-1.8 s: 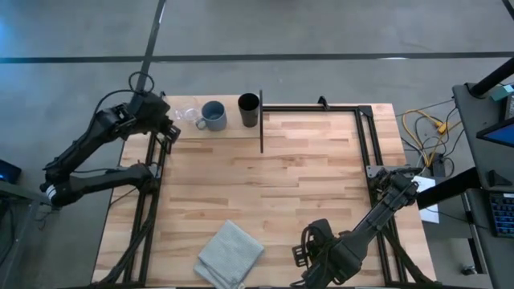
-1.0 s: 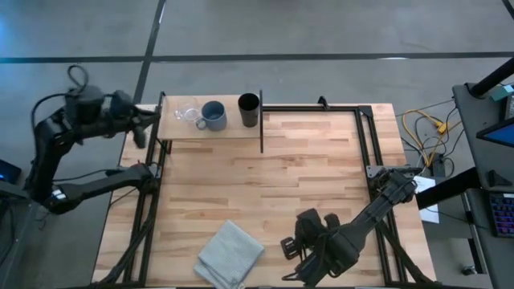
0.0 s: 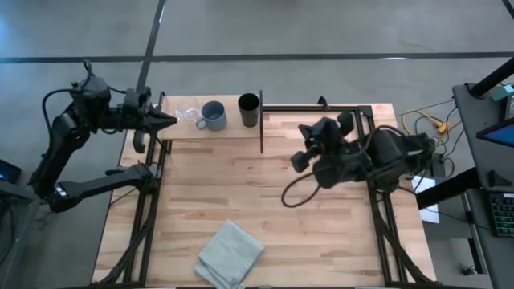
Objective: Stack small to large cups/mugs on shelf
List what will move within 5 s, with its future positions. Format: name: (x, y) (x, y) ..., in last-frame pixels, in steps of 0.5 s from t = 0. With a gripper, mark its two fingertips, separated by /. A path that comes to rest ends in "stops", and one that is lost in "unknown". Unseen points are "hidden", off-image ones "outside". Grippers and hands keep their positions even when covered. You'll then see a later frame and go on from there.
robot's left gripper: (184, 119)/(184, 120) (186, 123)/(185, 123) (184, 132)/(184, 133) (178, 132)/(178, 132) (169, 126)/(169, 126) (187, 106)/(187, 106) (197, 108)/(197, 108) (205, 120)/(205, 120) (205, 137)/(205, 137) (197, 135)/(197, 135) (196, 141)/(196, 141)
robot's right gripper: (300, 126)/(300, 126) (249, 106)/(249, 106) (230, 112)/(230, 112) (258, 120)/(258, 120) (276, 126)/(276, 126) (277, 121)/(277, 121) (276, 119)/(276, 119) (276, 124)/(276, 124) (275, 129)/(275, 129) (275, 133)/(275, 133) (277, 140)/(277, 140)

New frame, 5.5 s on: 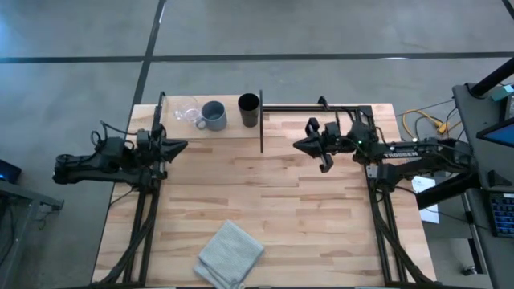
robot's left gripper: (193, 145)/(193, 145) (193, 146)/(193, 146) (191, 145)/(191, 145) (188, 146)/(188, 146) (193, 149)/(193, 149) (202, 162)/(202, 162) stops
robot's right gripper: (291, 145)/(291, 145) (307, 153)/(307, 153) (316, 162)/(316, 162) (325, 164)/(324, 164) (326, 163)/(326, 163) (324, 165)/(324, 165) (323, 171)/(323, 171) (324, 171)/(324, 171) (323, 173)/(323, 173) (322, 154)/(322, 154) (332, 143)/(332, 143)

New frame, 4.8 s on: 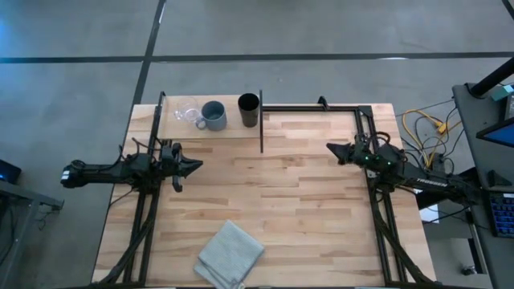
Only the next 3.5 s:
robot's right gripper: (326, 144)/(326, 144) (329, 153)/(329, 153) (325, 157)/(325, 157) stops

